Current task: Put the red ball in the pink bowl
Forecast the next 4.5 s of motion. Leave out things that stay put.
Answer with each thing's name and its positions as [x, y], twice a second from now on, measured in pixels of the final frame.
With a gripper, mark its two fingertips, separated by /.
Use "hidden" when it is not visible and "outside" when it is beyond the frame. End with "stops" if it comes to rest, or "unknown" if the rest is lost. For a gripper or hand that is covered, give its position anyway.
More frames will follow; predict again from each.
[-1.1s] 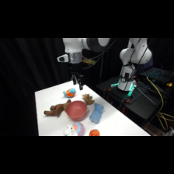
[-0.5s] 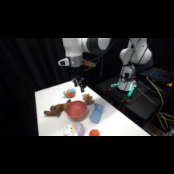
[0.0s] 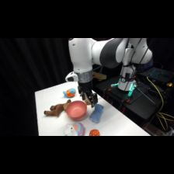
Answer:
red spotted ball: [95, 134] [95, 134] [95, 134] [95, 134] [95, 134] [95, 135] [95, 132] [91, 124] [83, 113] [75, 103]
robot gripper: [83, 100]/[92, 107] [90, 111]/[101, 120] [92, 122]/[104, 130] [92, 129]/[103, 137] [90, 131]/[100, 138] [92, 131]/[99, 137] [93, 129]/[98, 133] [90, 120]/[94, 124] [82, 110]/[86, 113] [74, 100]/[78, 104]

